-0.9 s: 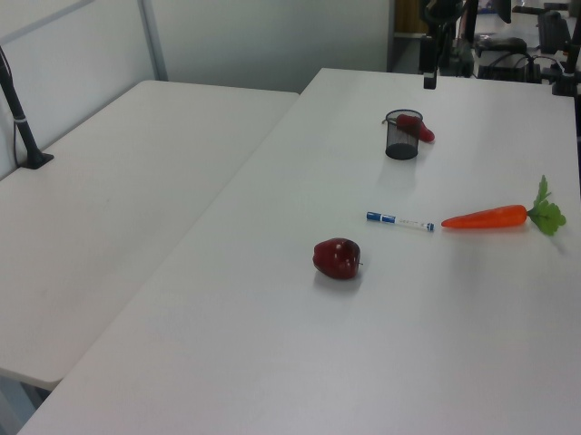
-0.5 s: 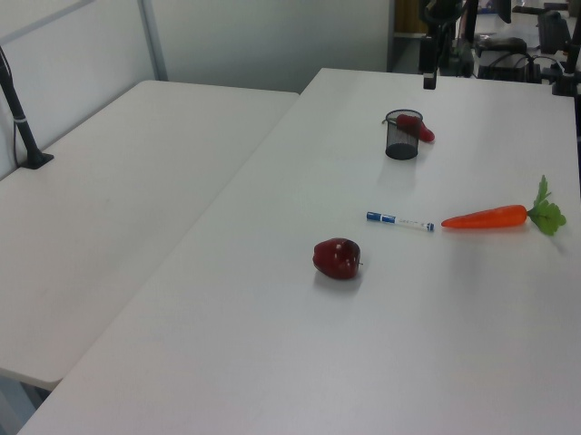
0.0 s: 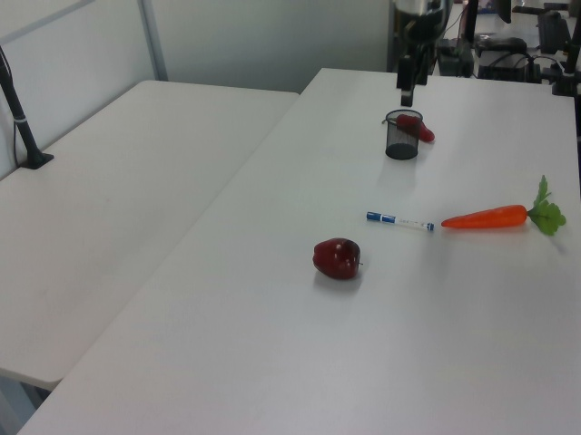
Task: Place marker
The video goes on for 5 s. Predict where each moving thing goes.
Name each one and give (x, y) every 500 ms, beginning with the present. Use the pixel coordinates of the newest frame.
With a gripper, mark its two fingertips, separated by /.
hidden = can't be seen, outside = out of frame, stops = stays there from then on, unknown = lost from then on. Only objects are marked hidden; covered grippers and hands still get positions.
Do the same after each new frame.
blue and white marker: (400, 221) (400, 221) (400, 221) (400, 221) (400, 221) (400, 221) (396, 211) (402, 166) (411, 123) (397, 91) (395, 81)
gripper: (420, 86)/(406, 105) (396, 133)/(381, 153) (391, 179)/(379, 202) (387, 205)/(380, 223) (384, 212)/(381, 221) (384, 217)/(382, 223) (381, 214)/(380, 219) (384, 162)/(382, 166) (396, 115)/(393, 119) (383, 82)/(380, 85) (386, 69)/(382, 71)

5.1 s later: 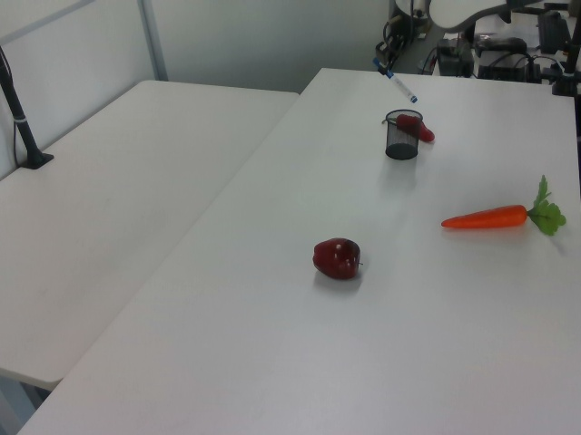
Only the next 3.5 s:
blue and white marker: (395, 80) (389, 86) (392, 93) (395, 99) (396, 118) (399, 130) stops
gripper: (385, 70)/(381, 72) (380, 75)/(376, 77) (384, 82)/(380, 85) (386, 88)/(382, 91) (390, 86)/(379, 94) (394, 82)/(376, 95) (389, 75)/(367, 90) (395, 88)/(375, 109)

